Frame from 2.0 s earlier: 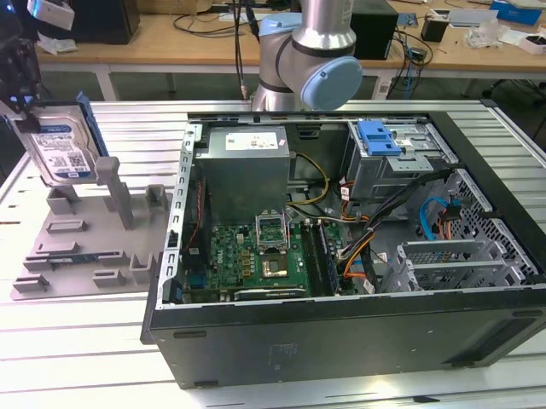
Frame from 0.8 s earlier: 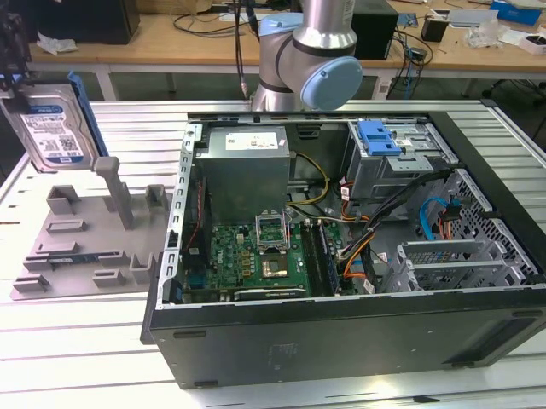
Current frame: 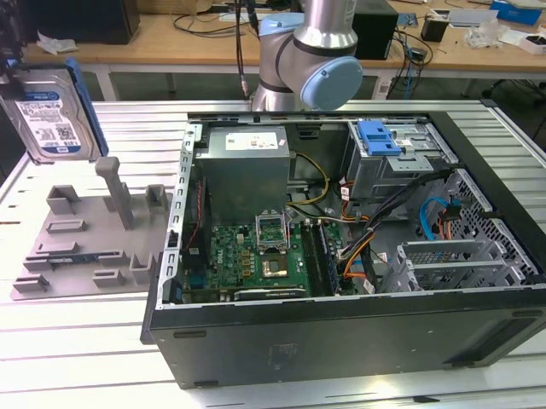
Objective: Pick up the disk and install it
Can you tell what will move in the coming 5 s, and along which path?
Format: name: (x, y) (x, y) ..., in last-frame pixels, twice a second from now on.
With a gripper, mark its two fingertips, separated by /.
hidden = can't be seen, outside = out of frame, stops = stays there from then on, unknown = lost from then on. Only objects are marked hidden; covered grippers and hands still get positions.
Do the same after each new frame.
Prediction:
hard disk in blue caddy: (49, 113) (48, 103) (48, 92) (47, 81) (48, 71) (55, 64) (60, 58) (60, 58) (64, 59) (75, 61) (88, 63)
gripper: (22, 90)/(14, 100) (17, 79)/(9, 89) (15, 66)/(7, 76) (17, 57)/(8, 66) (20, 43)/(11, 51) (28, 33)/(18, 41) (31, 31)/(22, 39) (31, 31)/(22, 39) (35, 32)/(26, 40) (51, 33)/(42, 41) (63, 34)/(55, 42)

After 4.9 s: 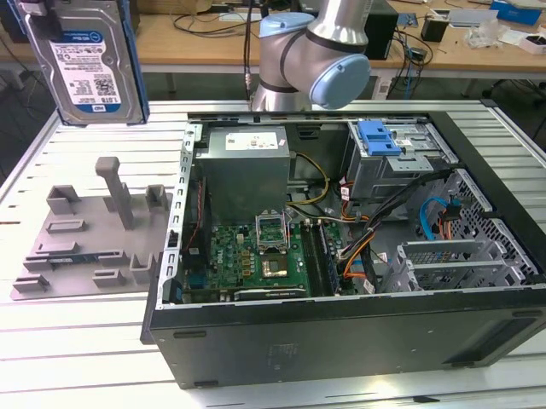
hard disk in blue caddy: (85, 62) (100, 65) (113, 67) (124, 70) (140, 73) (158, 77) (177, 82) (196, 89) (214, 96) (237, 103) (272, 110)
gripper: (60, 34)/(52, 42) (71, 35)/(64, 44) (86, 37)/(79, 46) (100, 40)/(94, 49) (119, 43)/(114, 53) (135, 45)/(131, 55) (157, 48)/(154, 58) (170, 54)/(168, 65) (184, 61)/(182, 72) (213, 68)/(213, 80) (249, 75)/(251, 88)

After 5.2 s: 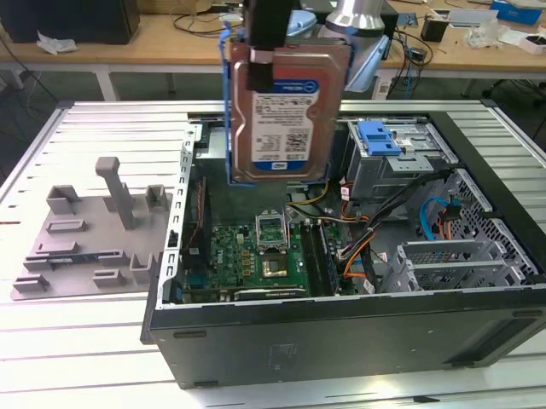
hard disk in blue caddy: (286, 113) (303, 116) (320, 119) (338, 122) (355, 125) (358, 125) (358, 125) (358, 125) (360, 127) (362, 130) (364, 130)
gripper: (261, 77)/(265, 90) (287, 81)/(292, 95) (318, 87)/(325, 101) (326, 88)/(334, 102) (326, 88)/(334, 102) (326, 88)/(334, 102) (326, 88)/(334, 102) (326, 88)/(334, 102) (326, 88)/(334, 102) (328, 90)/(336, 106) (330, 92)/(338, 109)

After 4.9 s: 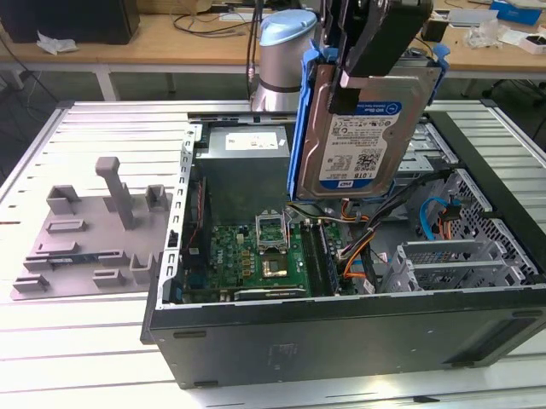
hard disk in blue caddy: (362, 130) (372, 131) (382, 132) (392, 133) (402, 134) (405, 135) (407, 135) (413, 135) stops
gripper: (329, 92)/(337, 109) (334, 93)/(342, 111) (343, 94)/(351, 112) (359, 95)/(368, 114) (373, 96)/(383, 114) (373, 96)/(383, 114) (376, 97)/(386, 115) (381, 98)/(392, 116) stops

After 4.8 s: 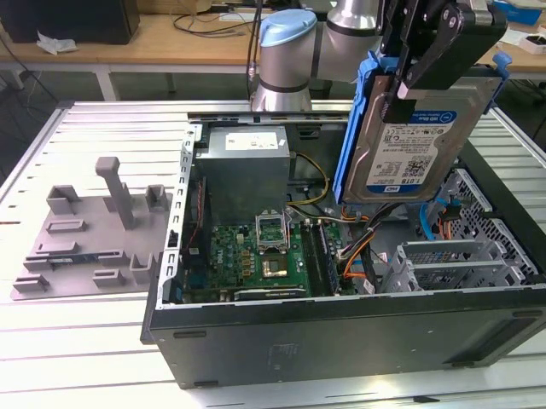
hard disk in blue caddy: (414, 136) (413, 137) (413, 137) (413, 138) (412, 138) (413, 139) (414, 140) (416, 142) (422, 144) (430, 147) (439, 151)
gripper: (381, 98)/(390, 116) (381, 98)/(390, 116) (381, 99)/(391, 118) (382, 100)/(392, 118) (381, 101)/(391, 119) (381, 101)/(391, 119) (382, 102)/(390, 121) (385, 104)/(394, 122) (391, 105)/(400, 123) (399, 109)/(408, 128) (410, 113)/(421, 132)

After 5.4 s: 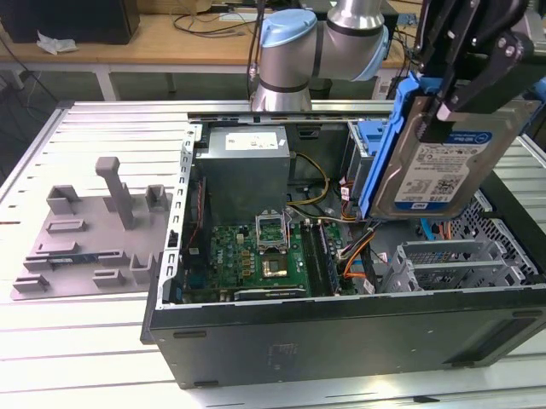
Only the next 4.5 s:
hard disk in blue caddy: (446, 154) (457, 160) (467, 165) (478, 171) (487, 175) (496, 178) (498, 179) stops
gripper: (419, 118)/(430, 137) (430, 129)/(442, 150) (442, 132)/(455, 153) (454, 134)/(468, 155) (471, 138)/(486, 159) (471, 141)/(486, 161) (472, 141)/(487, 161) stops

